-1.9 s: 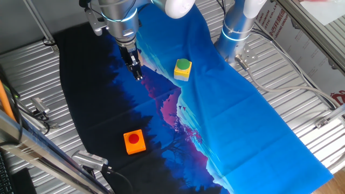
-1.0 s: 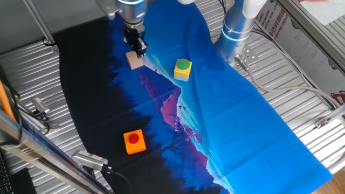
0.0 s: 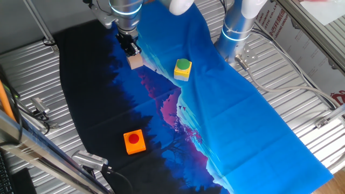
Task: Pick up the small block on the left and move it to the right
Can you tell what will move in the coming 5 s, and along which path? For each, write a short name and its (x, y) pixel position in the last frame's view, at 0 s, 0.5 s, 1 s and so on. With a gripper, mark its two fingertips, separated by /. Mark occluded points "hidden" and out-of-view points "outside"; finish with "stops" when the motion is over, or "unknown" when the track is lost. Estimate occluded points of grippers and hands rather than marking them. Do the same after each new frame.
black two-finger gripper: (137, 56)/(128, 51) (133, 55)/(124, 50) (132, 55)/(124, 49) (129, 55)/(123, 48) (127, 56)/(122, 48) (126, 55)/(121, 47) (124, 54)/(119, 46) (124, 55)/(119, 47) (126, 59)/(121, 50) (129, 63)/(124, 54) (131, 66)/(126, 57)

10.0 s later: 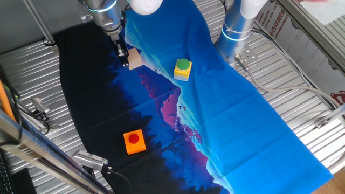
small wooden block: (133, 59) (132, 58) (132, 57) (132, 56) (133, 57) (144, 66) (153, 73) (158, 78) (157, 83) (153, 88) (149, 92)
black two-finger gripper: (126, 66)/(123, 58) (128, 66)/(124, 58) (130, 65)/(124, 58) (131, 64)/(124, 57) (133, 65)/(126, 58) (141, 75)/(136, 67) (149, 82)/(145, 74) (153, 87)/(149, 79) (154, 91)/(150, 83) (155, 92)/(151, 83) (156, 94)/(151, 84)

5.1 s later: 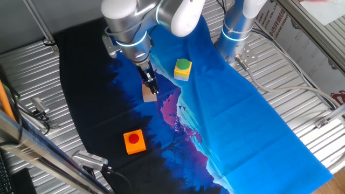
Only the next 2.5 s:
black two-finger gripper: (156, 94)/(151, 84) (156, 93)/(151, 84) (156, 90)/(151, 81) (157, 89)/(153, 80) (159, 88)/(155, 79) (161, 87)/(156, 79)

